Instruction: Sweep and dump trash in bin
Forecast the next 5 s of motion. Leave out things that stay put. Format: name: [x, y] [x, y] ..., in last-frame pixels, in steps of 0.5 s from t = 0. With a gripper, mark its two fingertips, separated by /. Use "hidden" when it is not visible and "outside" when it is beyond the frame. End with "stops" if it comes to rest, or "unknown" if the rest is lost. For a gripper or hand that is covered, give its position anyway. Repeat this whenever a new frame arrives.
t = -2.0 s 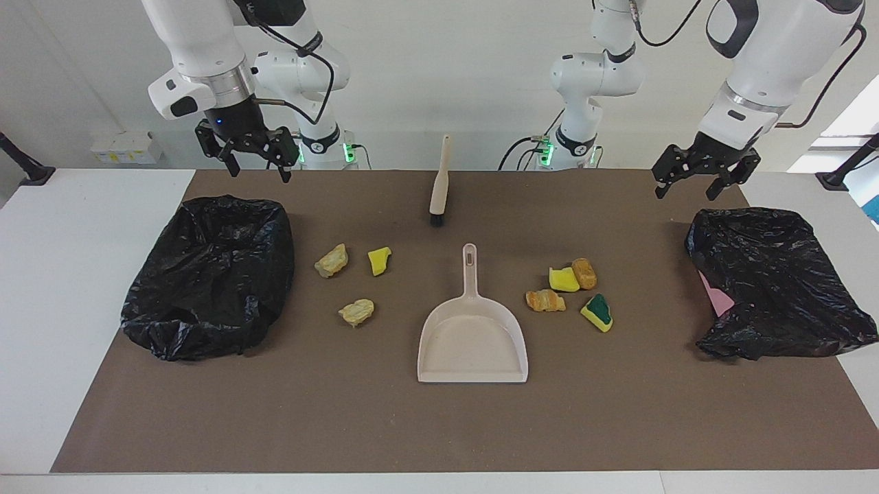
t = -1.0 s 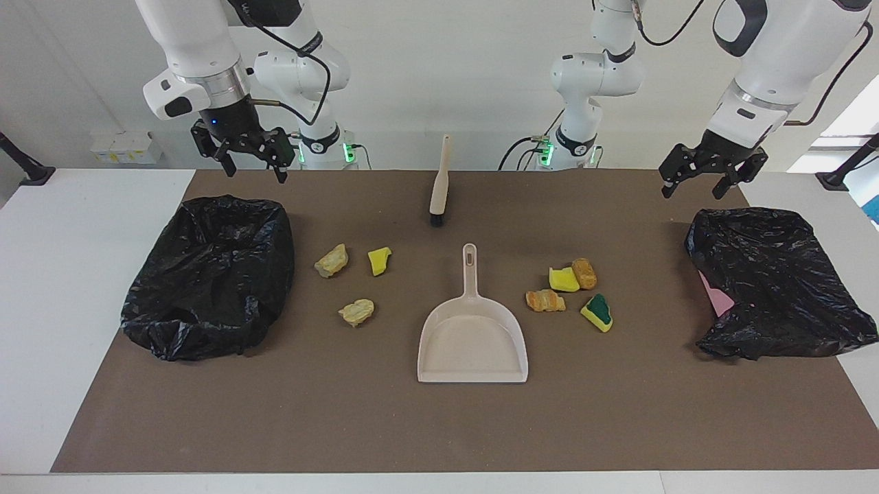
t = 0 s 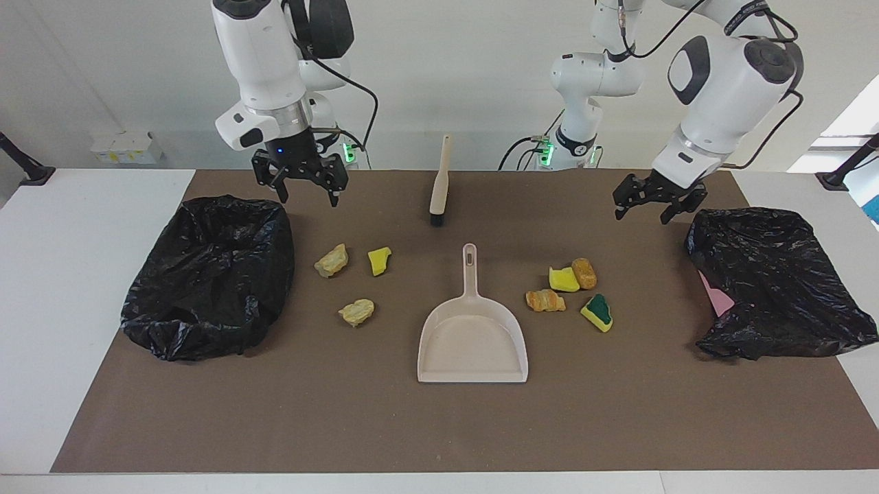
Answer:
beige dustpan: [472, 332] [472, 332] [472, 332] [472, 332] [472, 332] [472, 332] [472, 332] [472, 332] [471, 330] [482, 330] [483, 317]
beige hand brush with black bristles: [439, 184] hidden hidden hidden [439, 184] [439, 184] [440, 184] [441, 184] hidden [518, 209] [569, 226]
robot's left gripper: [619, 217]/[660, 221] [545, 212]/[582, 221] [485, 207]/[518, 216] [443, 169]/[474, 179] [432, 155]/[462, 163] [433, 164]/[462, 172] [436, 166]/[457, 172] [446, 171]/[455, 173] [471, 180]/[480, 181] [501, 183]/[510, 183] [554, 204]/[564, 203]
robot's right gripper: [288, 201]/[334, 205] [348, 231]/[392, 233] [404, 243]/[447, 244] [448, 260]/[489, 260] [456, 271]/[495, 271] [452, 270]/[490, 270] [457, 270]/[488, 270] [466, 272]/[478, 272] [462, 267]/[475, 267] [444, 270]/[457, 266] [422, 279]/[431, 270]

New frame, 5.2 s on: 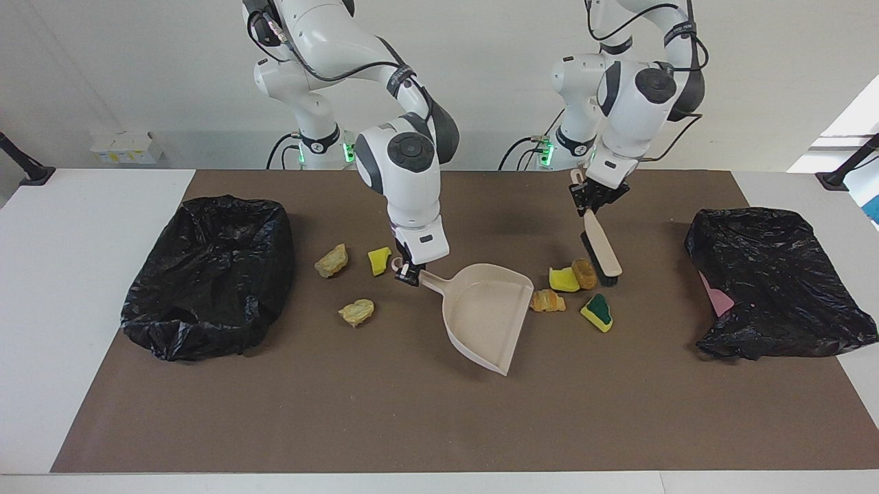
beige dustpan: [482, 310] [473, 290] [468, 288] [466, 288] stops
beige hand brush with black bristles: [595, 235] [618, 254] [603, 270] [542, 268] [523, 265] [515, 258] [536, 236] [526, 220] [536, 236] [507, 244] [516, 241]
yellow sponge piece: [563, 279] [563, 279] [562, 279] [488, 278] [469, 278] [456, 277] stops
brown bread roll: [584, 273] [584, 273] [582, 273] [520, 270] [495, 269] [485, 270] [517, 279] [514, 279] [514, 277] [490, 270] [486, 273]
striped orange croissant: [545, 301] [545, 301] [545, 301] [516, 297] [493, 295] [475, 293] stops
green and yellow sponge piece: [596, 313] [596, 313] [593, 314] [531, 317] [505, 314] [486, 312] stops
robot's left gripper: [582, 214]/[591, 213] [603, 234]/[611, 233] [588, 251]/[597, 250] [528, 250]/[537, 250] [483, 243]/[492, 243] [510, 240]/[519, 240] [524, 213]/[533, 212] [524, 211]/[532, 210] [507, 231]/[516, 231] [495, 226]/[504, 227] [507, 222]/[515, 222]
robot's right gripper: [414, 284]/[420, 273] [409, 288]/[409, 277] [407, 293]/[406, 281] [404, 293]/[404, 282] stops

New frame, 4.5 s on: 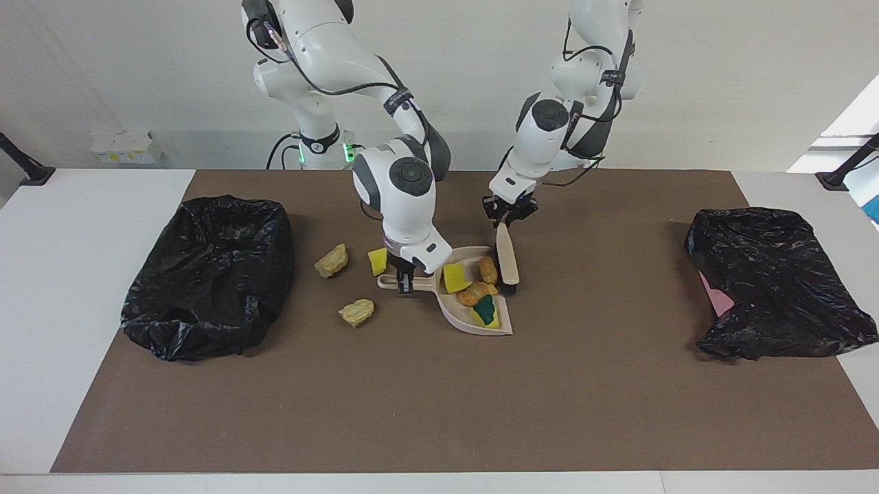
beige dustpan: [464, 288] [462, 292] [431, 288] [327, 259] [244, 236] [213, 229] [203, 233] [193, 233] [180, 213] [204, 223] [253, 255]
beige hand brush with black bristles: [504, 244] [518, 240] [496, 217] [487, 207] [482, 202] stops
yellow sponge piece: [456, 277] [453, 281] [424, 276] [324, 247] [244, 224] [212, 217] [209, 219] [227, 220] [245, 217] hidden hidden
brown bread roll: [488, 269] [486, 273] [459, 266] [360, 235] [279, 212] [248, 208] [244, 217] [254, 229] [247, 233] hidden hidden
striped orange croissant: [475, 294] [472, 298] [444, 292] [345, 262] [265, 239] [233, 232] [228, 240] [237, 247] [247, 244] hidden hidden
green and yellow sponge piece: [485, 312] [482, 316] [451, 313] [350, 283] [267, 261] [234, 254] [225, 262] [219, 266] [237, 265] hidden hidden
robot's left gripper: [496, 226]/[505, 227] [507, 221]/[515, 221] [483, 194]/[491, 194] [476, 186]/[485, 186] [480, 200]/[511, 197] [510, 231]/[545, 227] [565, 238]/[603, 235] [611, 231]/[652, 228] [619, 229]/[660, 226] [653, 217]/[697, 215] [648, 212]/[695, 213]
robot's right gripper: [403, 293]/[402, 281] [399, 295]/[399, 283] [342, 284]/[344, 271] [249, 258]/[253, 245] [151, 233]/[156, 221] [122, 223]/[127, 211] [120, 218]/[126, 206] [119, 189]/[127, 178] [105, 160]/[113, 149] [101, 166]/[110, 156] [188, 203]/[198, 194]

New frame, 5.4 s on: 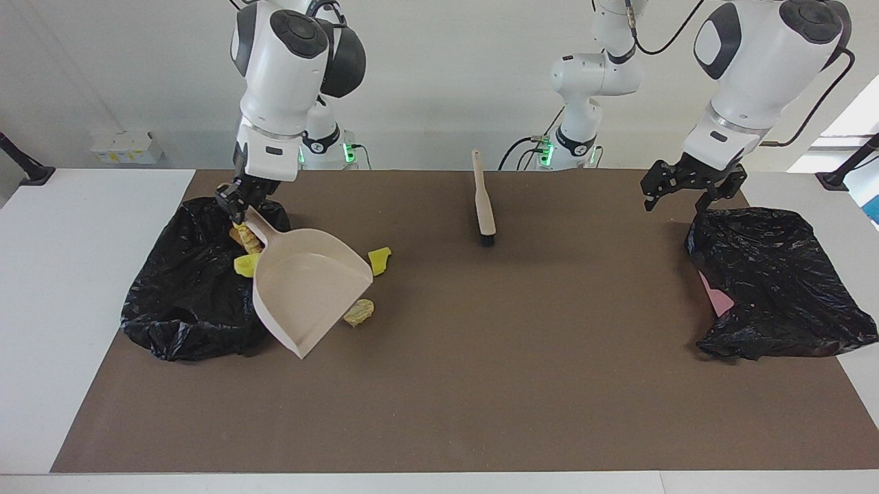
beige dustpan: [304, 281] [408, 334] [457, 346] [488, 346] [501, 343] stops
robot's left gripper: [652, 207]/[700, 209] [650, 207]/[697, 209] [661, 207]/[708, 208] [661, 207]/[708, 208] [660, 208]/[708, 209] [659, 214]/[708, 216] [621, 247]/[668, 252] [543, 273]/[585, 278] [499, 279]/[539, 282] [479, 283]/[515, 285] [497, 290]/[509, 290]
robot's right gripper: [271, 234]/[284, 228] [384, 260]/[399, 258] [461, 278]/[474, 278] [489, 273]/[502, 273] [492, 278]/[505, 278] [478, 277]/[509, 277] [465, 224]/[505, 223] [468, 183]/[502, 180] [465, 182]/[497, 179] [465, 175]/[495, 172] [470, 174]/[480, 173]

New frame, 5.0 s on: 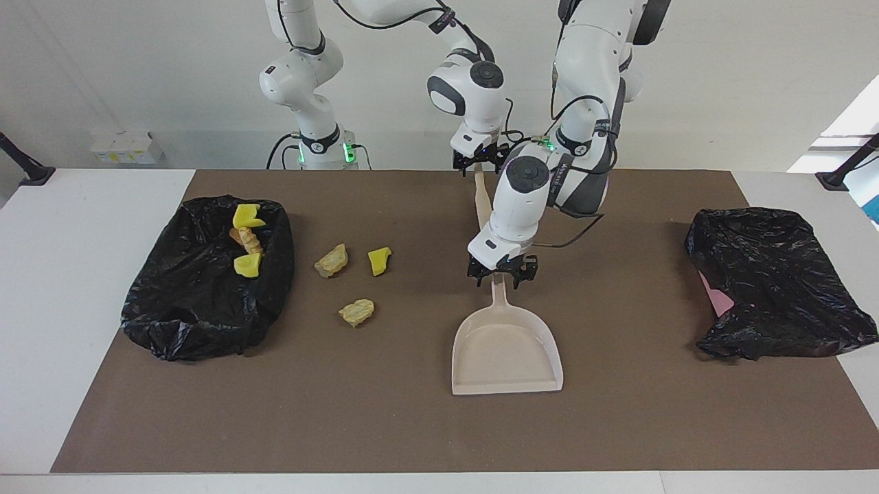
beige dustpan: [505, 343] [528, 340] [536, 318] [527, 292] [513, 270] [497, 254] [485, 250] [483, 252] stops
beige hand brush with black bristles: [482, 202] [469, 198] [422, 200] [367, 213] [333, 226] [330, 237] [351, 250] [376, 253] [403, 241] [435, 225] [445, 227]
small yellow sponge wedge: [379, 259] [379, 259] [379, 259] [379, 259] [379, 259] [379, 259] [381, 259] [394, 254] [424, 241] [460, 226] [485, 243]
tan foam chunk: [331, 261] [331, 261] [331, 261] [331, 261] [331, 261] [335, 263] [354, 270] [383, 272] [414, 259] [450, 240] [464, 246]
robot's left gripper: [496, 290]/[509, 290] [518, 282]/[532, 283] [553, 257]/[567, 261] [560, 241]/[571, 249] [560, 236]/[567, 246] [540, 224]/[545, 234] [532, 224]/[536, 234] [529, 228]/[533, 238] [527, 233]/[531, 242] stops
robot's right gripper: [469, 174]/[481, 173] [467, 170]/[476, 169] [421, 161]/[431, 163] [370, 179]/[379, 183] [343, 189]/[352, 193] [339, 204]/[348, 207] [355, 223]/[364, 226] [383, 219]/[392, 220] [405, 203]/[414, 203] [436, 191]/[446, 190] [427, 194]/[437, 192]

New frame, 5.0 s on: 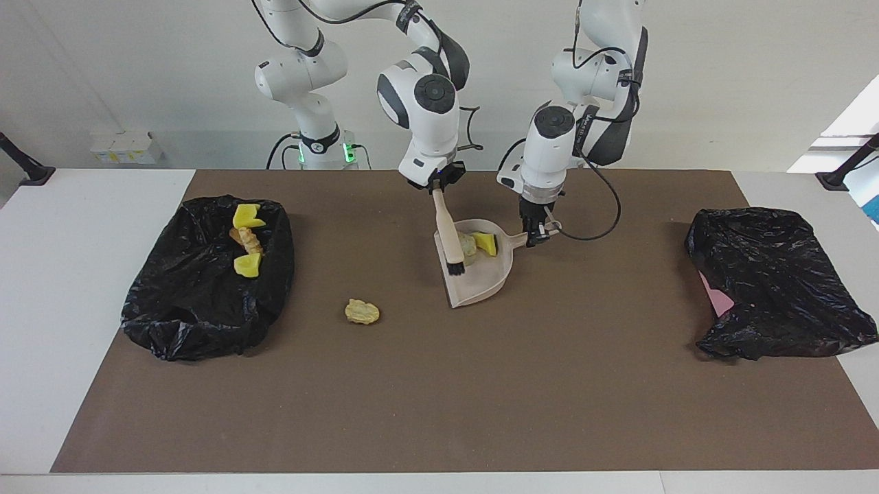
beige dustpan: [481, 258] [484, 262] [485, 262] [485, 263] [485, 263] [486, 265] [495, 274] [510, 282] [514, 285] [539, 285] [548, 285]
beige hand brush with black bristles: [446, 226] [392, 263] [349, 297] [356, 299] [409, 270] [447, 237] [445, 214] [436, 199] [444, 184] [459, 178] [464, 180]
small yellow sponge wedge: [485, 243] [488, 246] [489, 246] [488, 246] [489, 247] [493, 249] [499, 257] [514, 265] [518, 269] [543, 270] [552, 270]
tan foam chunk: [464, 246] [467, 251] [468, 251] [468, 252] [471, 253] [480, 254] [488, 263] [500, 269] [505, 273] [527, 273] [536, 273]
pale yellow foam chunk: [361, 312] [361, 312] [361, 312] [380, 303] [429, 280] [466, 261] [466, 277] [482, 283] [487, 281] [510, 282] [519, 283]
robot's left gripper: [527, 237]/[531, 246] [532, 239]/[536, 248] [532, 239]/[536, 248] [531, 239]/[536, 248] [530, 238]/[535, 247] [529, 238]/[535, 247] [542, 250]/[547, 259] [557, 259]/[563, 269] [562, 265]/[568, 274] [602, 264]/[608, 275] [662, 258]/[669, 269]
robot's right gripper: [429, 193]/[439, 191] [361, 235]/[372, 234] [318, 266]/[329, 265] [334, 264]/[345, 263] [387, 231]/[397, 228] [425, 207]/[433, 204] [418, 175]/[428, 172] [417, 165]/[426, 163] [433, 153]/[442, 153] [458, 154]/[467, 154] [458, 157]/[466, 157]

